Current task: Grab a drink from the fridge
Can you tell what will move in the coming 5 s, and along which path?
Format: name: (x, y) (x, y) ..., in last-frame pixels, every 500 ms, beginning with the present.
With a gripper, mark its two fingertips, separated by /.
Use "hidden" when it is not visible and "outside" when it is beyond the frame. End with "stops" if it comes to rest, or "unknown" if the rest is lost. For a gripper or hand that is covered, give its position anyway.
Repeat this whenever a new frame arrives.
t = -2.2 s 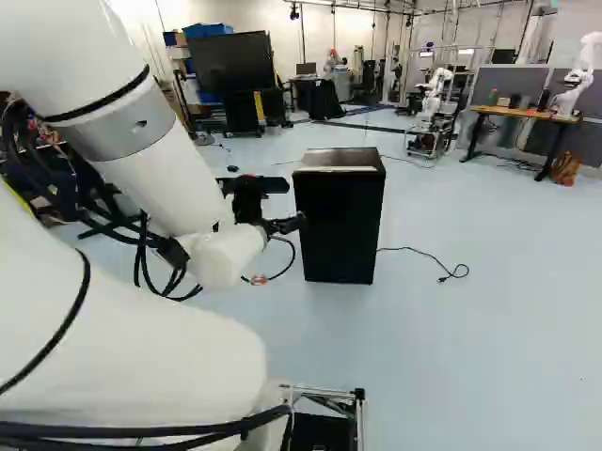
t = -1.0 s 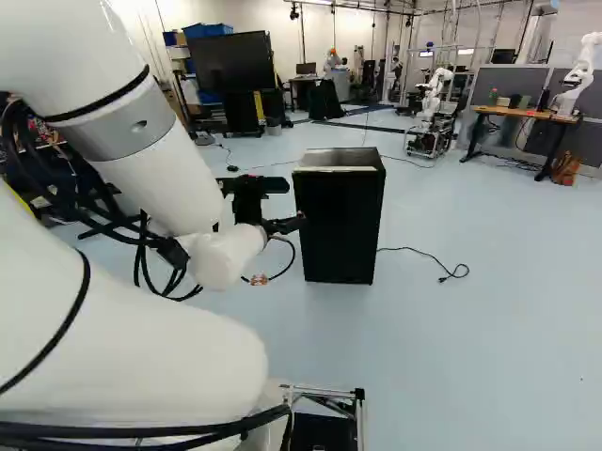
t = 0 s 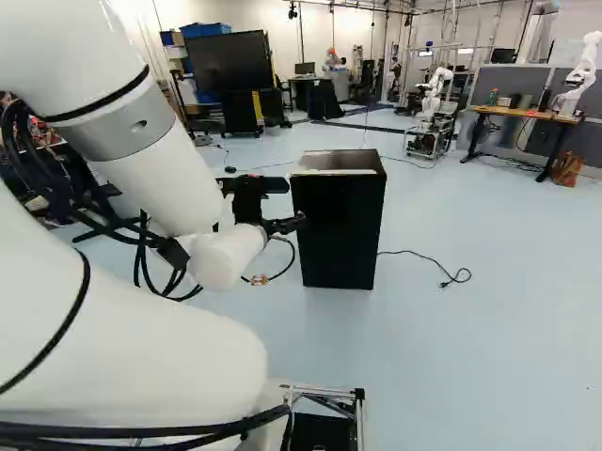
black mini fridge door: (338, 232) (338, 236) (338, 240) (338, 245) (341, 250) stops
gripper with orange fingertips: (254, 209)/(303, 215) (254, 209)/(303, 215) (254, 209)/(303, 215) (254, 209)/(303, 215) (254, 209)/(303, 215) (254, 208)/(302, 214) (251, 204)/(300, 211) (248, 199)/(296, 207) (247, 194)/(291, 203) (250, 193)/(290, 204) (254, 194)/(290, 205)

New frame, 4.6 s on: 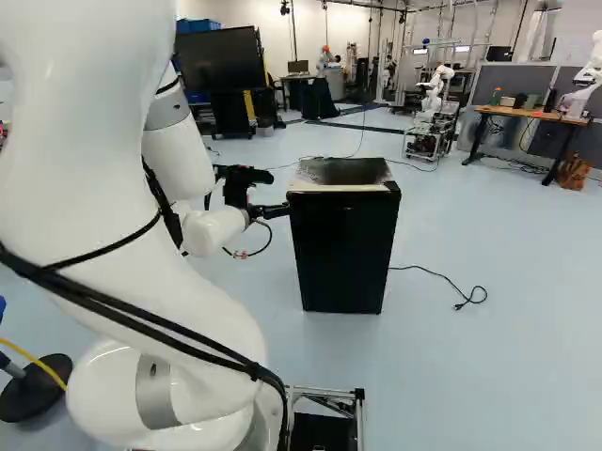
black mini fridge door: (343, 252) (343, 252) (343, 252) (343, 252) (343, 252) (343, 252) (343, 252) (343, 252) (344, 252) (344, 260) (345, 267)
gripper with orange fingertips: (251, 193)/(290, 204) (255, 194)/(290, 205) (259, 196)/(290, 206) (265, 195)/(292, 207) (274, 193)/(297, 207) (279, 192)/(301, 208) (283, 193)/(304, 209) (287, 194)/(308, 211) (290, 196)/(311, 214) (296, 203)/(316, 220) (301, 211)/(322, 229)

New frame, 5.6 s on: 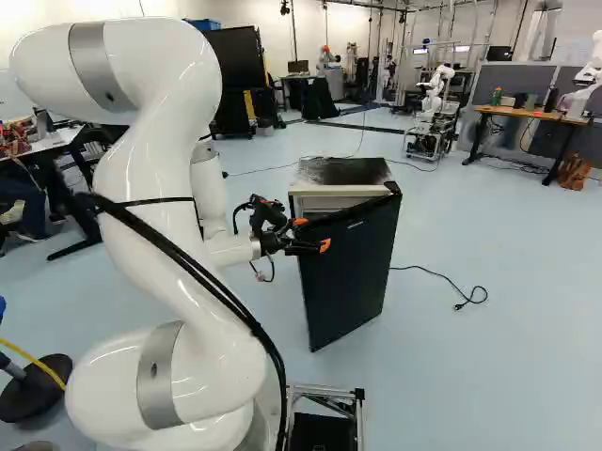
black mini fridge door: (347, 272) (354, 279) (360, 283) (365, 286) (372, 289) (383, 293) (395, 295) (407, 296) (416, 296) stops
gripper with orange fingertips: (308, 221)/(330, 241) (314, 232)/(337, 252) (327, 241)/(350, 265) (342, 249)/(365, 277) (359, 257)/(380, 291) (381, 264)/(399, 306) (407, 270)/(421, 319) (436, 276)/(446, 329) (456, 280)/(462, 335) (444, 282)/(456, 338) (414, 277)/(436, 326)

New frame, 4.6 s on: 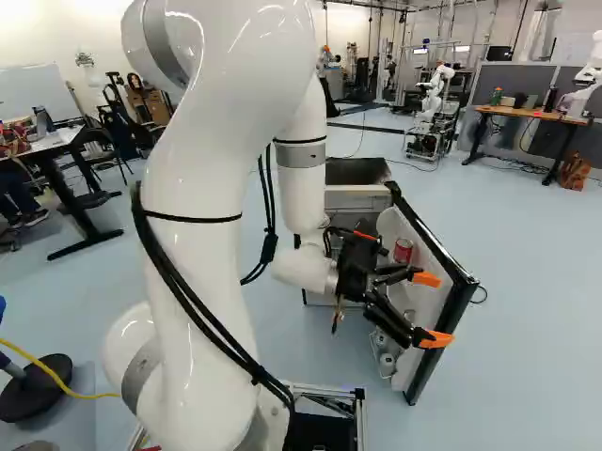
black mini fridge door: (419, 296) (419, 296) (419, 296) (419, 296) (419, 296) (419, 296) (422, 295) (434, 293) stops
gripper with orange fingertips: (440, 283)/(453, 338) (407, 275)/(432, 323) (398, 269)/(426, 313) (395, 263)/(423, 304) (405, 252)/(433, 291) (424, 245)/(451, 284) (443, 241)/(471, 281) (462, 240)/(488, 280) (452, 242)/(480, 283) (422, 236)/(454, 271) (386, 228)/(424, 255)

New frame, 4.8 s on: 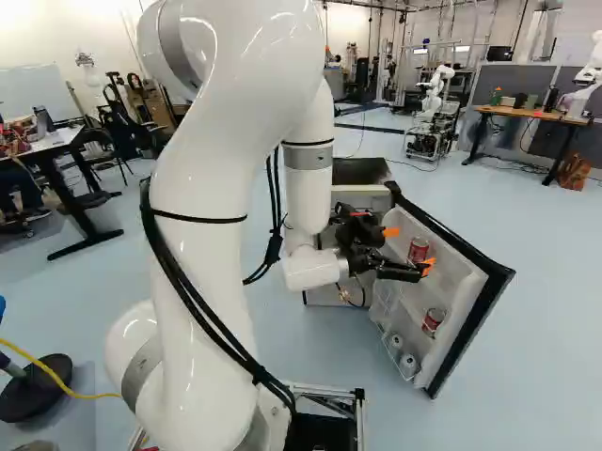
gripper with orange fingertips: (400, 230)/(435, 260) (366, 224)/(406, 248) (337, 220)/(380, 239) (326, 224)/(368, 243) (325, 228)/(366, 248) (324, 232)/(364, 253) (333, 234)/(374, 255) (344, 234)/(385, 256) (361, 236)/(400, 260) (377, 241)/(412, 265) (389, 246)/(420, 271)

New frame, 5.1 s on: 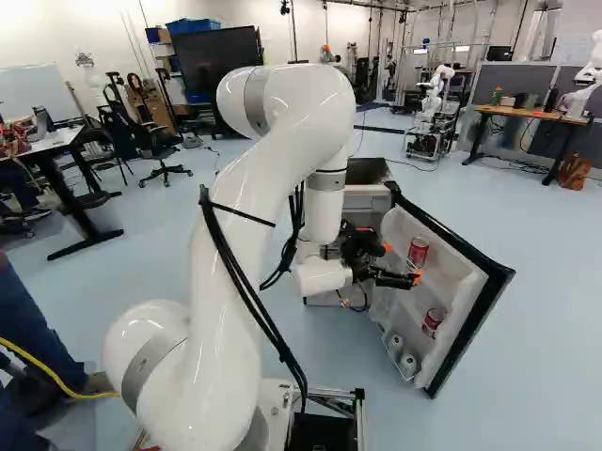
gripper with orange fingertips: (391, 247)/(421, 272) (394, 245)/(421, 276) (392, 243)/(420, 275) (391, 239)/(418, 271) (392, 238)/(419, 269) (393, 241)/(418, 274) (391, 248)/(415, 281) (388, 253)/(411, 287) (385, 259)/(407, 293) stops

